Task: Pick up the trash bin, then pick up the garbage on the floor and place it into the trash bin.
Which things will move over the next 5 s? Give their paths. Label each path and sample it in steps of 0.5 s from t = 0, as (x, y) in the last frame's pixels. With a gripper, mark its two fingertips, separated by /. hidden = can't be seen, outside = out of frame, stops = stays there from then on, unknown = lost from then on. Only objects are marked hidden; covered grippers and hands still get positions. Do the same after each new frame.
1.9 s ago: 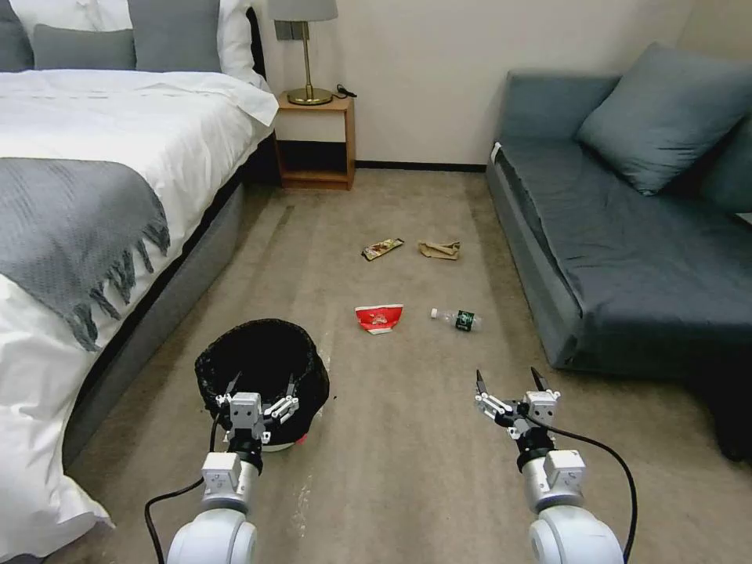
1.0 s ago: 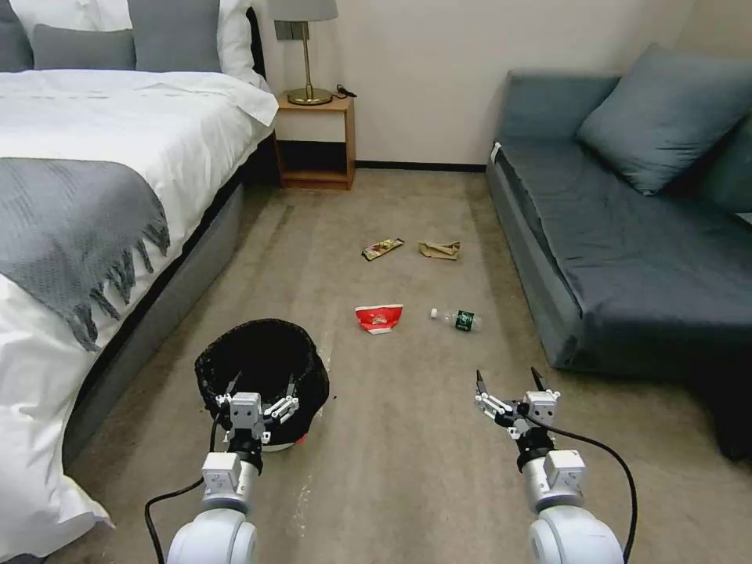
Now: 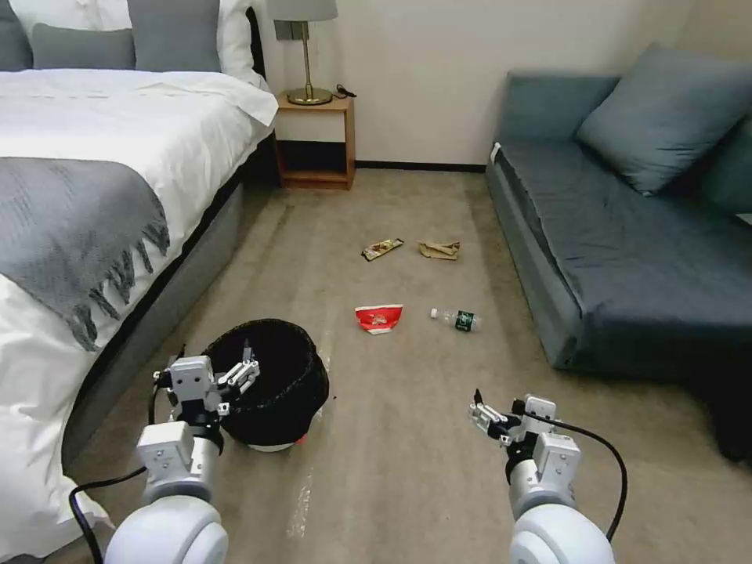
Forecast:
trash bin with black liner: (262, 383) (262, 383) (262, 383) (262, 383) (262, 383) (262, 383) (269, 382) (255, 378) (223, 376) (215, 375) (220, 379)
robot's left gripper: (185, 350)/(248, 342) (178, 351)/(238, 343) (162, 379)/(217, 362) (158, 367)/(206, 347) (174, 367)/(212, 351) (178, 380)/(215, 364) (211, 376)/(223, 371) (206, 376)/(208, 376) (161, 365)/(162, 365) (160, 362)/(161, 362) (168, 368)/(169, 368)
robot's right gripper: (537, 404)/(479, 392) (563, 396)/(501, 386) (576, 393)/(513, 382) (593, 392)/(530, 379) (611, 387)/(546, 372) (607, 381)/(544, 367) (610, 379)/(547, 366) (602, 381)/(540, 368) (572, 391)/(513, 379) (570, 395)/(510, 383) (570, 399)/(511, 387)

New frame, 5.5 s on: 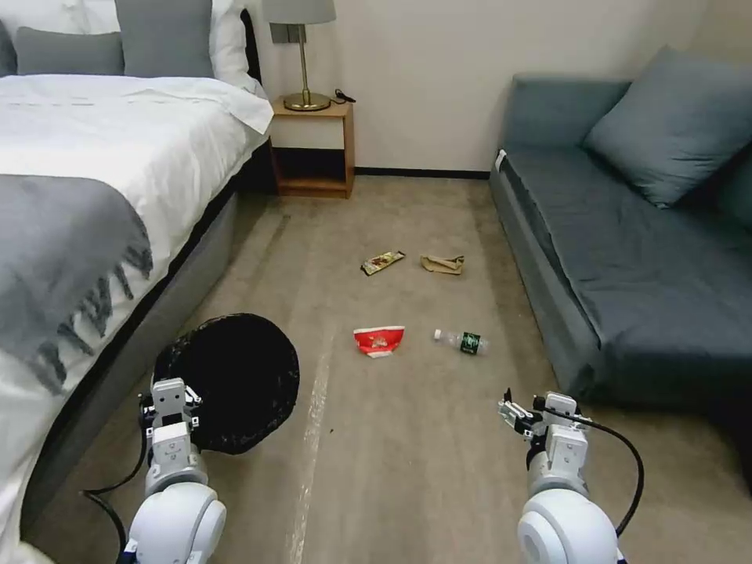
red and white snack bag: (378, 341) (378, 374) (378, 416) (379, 469) (380, 476) (380, 475) (380, 475) (379, 475) (376, 476) (373, 477) (364, 467)
clear plastic bottle with green label: (462, 341) (470, 375) (480, 416) (491, 466) (493, 473) stops
gold foil snack wrapper: (382, 262) (383, 282) (383, 305) (384, 333) stops
robot's right gripper: (569, 402)/(511, 390) (565, 401)/(507, 389) (565, 402)/(507, 391) (550, 404)/(494, 396) (523, 404)/(472, 408) (459, 374)/(424, 401) (393, 375)/(368, 410) (376, 425)/(356, 464) (380, 447)/(361, 484) (372, 466)/(365, 482) (366, 466)/(366, 467)

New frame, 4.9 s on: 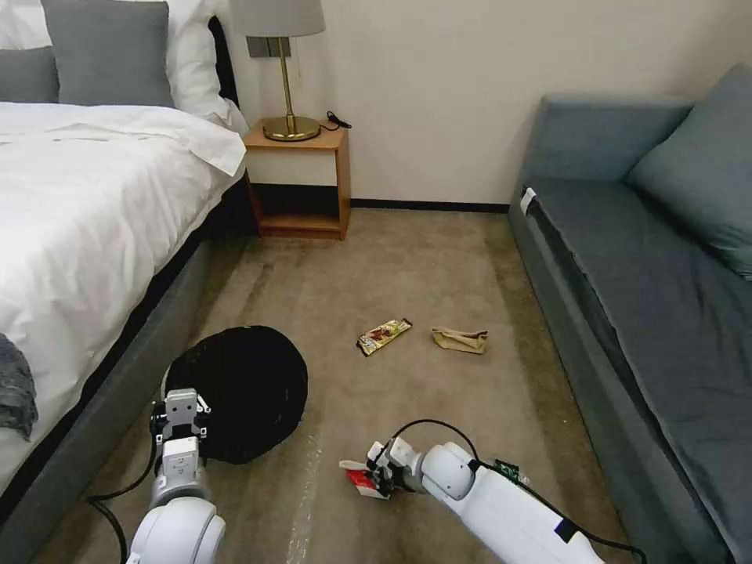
trash bin with black liner: (235, 394) (243, 392) (252, 390) (268, 390) (275, 391) (266, 390) (260, 392) (259, 402) stops
red and white snack bag: (370, 478) (342, 421) (313, 364) (297, 356) (280, 386) (261, 398) (256, 401) (254, 410) stops
robot's left gripper: (183, 378)/(184, 377) (180, 378)/(181, 378) (193, 375)/(194, 375) (215, 374)/(217, 374) (228, 371)/(229, 371) (216, 370)/(217, 370) (209, 374)/(210, 374) (209, 382)/(210, 382) stops
robot's right gripper: (367, 473)/(366, 473) (357, 391)/(357, 391) (324, 329)/(324, 329) (286, 357)/(286, 357) (306, 354)/(291, 361) (355, 345)/(318, 369) (456, 409)/(430, 446) (488, 445)/(468, 484) (510, 451)/(491, 489) (516, 460)/(502, 488) (507, 471)/(501, 482)

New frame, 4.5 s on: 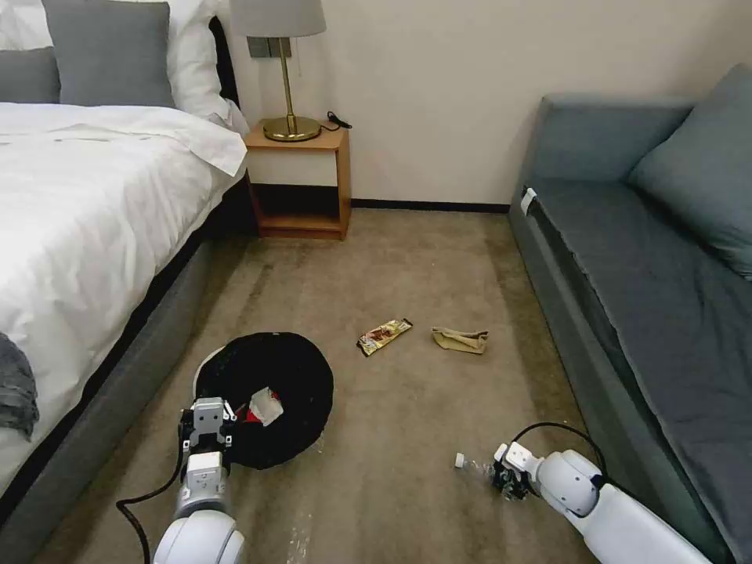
trash bin with black liner: (263, 399) (262, 403) (264, 406) (270, 406) (284, 403) (300, 401) (290, 396) (280, 399) (276, 402) (273, 404) (275, 409)
red and white snack bag: (259, 408) (258, 411) (259, 413) (266, 413) (278, 409) (293, 407) (284, 402) (269, 407) (267, 409) (264, 411) (266, 416)
clear plastic bottle with green label: (493, 472) (487, 460) (451, 417) (369, 365) (322, 372) (328, 380) (317, 389) (298, 399) (296, 402) (293, 404) (295, 409)
robot's left gripper: (213, 381)/(214, 381) (209, 384)/(211, 384) (210, 388)/(211, 388) (219, 389)/(220, 388) (227, 384)/(228, 384) (244, 381)/(245, 381) (236, 379)/(237, 379) (227, 383)/(228, 382) (220, 387)/(221, 387) (219, 388)/(219, 388) (225, 393)/(226, 393)
robot's right gripper: (516, 460)/(502, 488) (507, 471)/(501, 482) (461, 411)/(452, 419) (372, 361)/(361, 368) (320, 380)/(308, 390) (347, 382)/(326, 398) (354, 368)/(314, 397) (414, 351)/(372, 369) (476, 358)/(435, 367) (477, 362)/(436, 369) (476, 365)/(436, 372)

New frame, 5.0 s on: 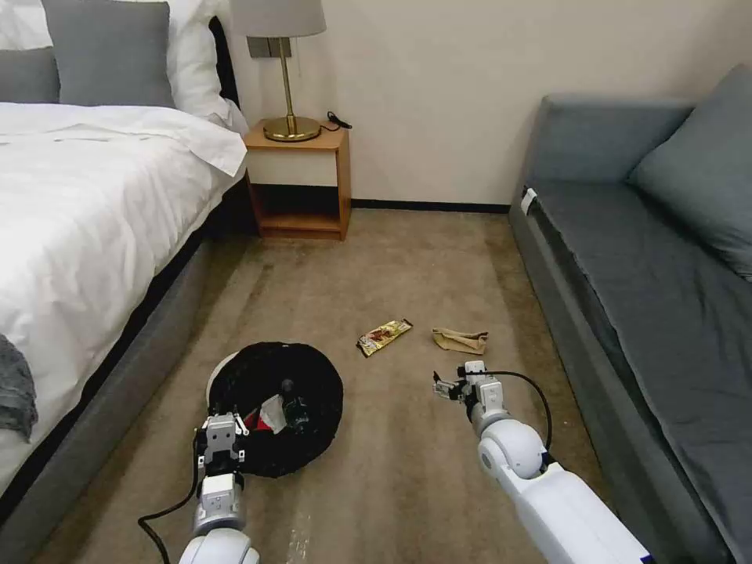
gold foil snack wrapper: (384, 336) (384, 345) (385, 364) (387, 387) (390, 413) (391, 440) (392, 458) stops
robot's left gripper: (225, 393)/(226, 393) (227, 392)/(228, 392) (227, 395)/(228, 395) (228, 395)/(228, 395) (228, 395)/(229, 395) (227, 397)/(228, 396) (228, 390)/(229, 390) (227, 381)/(228, 381) (224, 388)/(225, 388) (224, 389)/(225, 389) (212, 381)/(213, 380)
robot's right gripper: (476, 365)/(436, 372) (475, 366)/(436, 373) (473, 366)/(434, 373) (474, 367)/(434, 375) (476, 368)/(436, 376) (474, 373)/(434, 383) (470, 370)/(434, 391) (421, 397)/(405, 437) (406, 430)/(399, 473) (401, 429)/(394, 471) (395, 427)/(390, 467)

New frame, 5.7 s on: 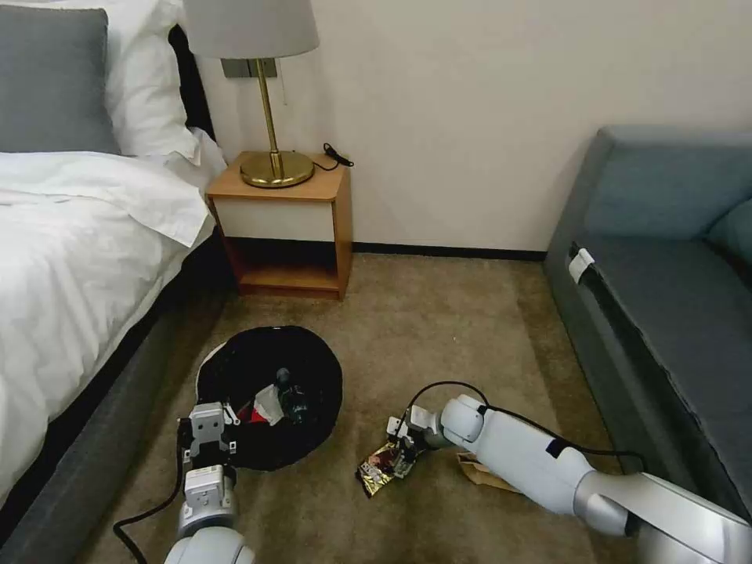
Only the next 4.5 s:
trash bin with black liner: (269, 397) (272, 398) (271, 399) (268, 401) (267, 403) (267, 405) (280, 395) (293, 385) (293, 391) (274, 404)
red and white snack bag: (261, 407) (263, 407) (263, 407) (260, 409) (259, 411) (260, 414) (273, 403) (287, 392) (283, 401) (264, 410)
clear plastic bottle with green label: (291, 397) (293, 397) (293, 398) (289, 401) (288, 403) (289, 404) (301, 394) (314, 384) (314, 390) (294, 409)
gold foil snack wrapper: (392, 461) (392, 461) (392, 458) (395, 452) (396, 415) (397, 356) (349, 357) (301, 357) (301, 407) (270, 430)
robot's left gripper: (213, 383)/(214, 383) (215, 384)/(216, 383) (218, 383)/(219, 383) (214, 387)/(215, 387) (204, 391)/(205, 390) (212, 392)/(213, 392) (231, 379)/(232, 378) (236, 375)/(236, 375) (237, 381)/(238, 381) (219, 392)/(220, 391)
robot's right gripper: (390, 431)/(384, 471) (395, 436)/(390, 476) (394, 448)/(391, 468) (401, 451)/(401, 451) (408, 431)/(408, 431) (401, 357)/(401, 357) (305, 327)/(305, 327) (309, 367)/(308, 368) (316, 366)/(296, 377) (421, 369)/(387, 393)

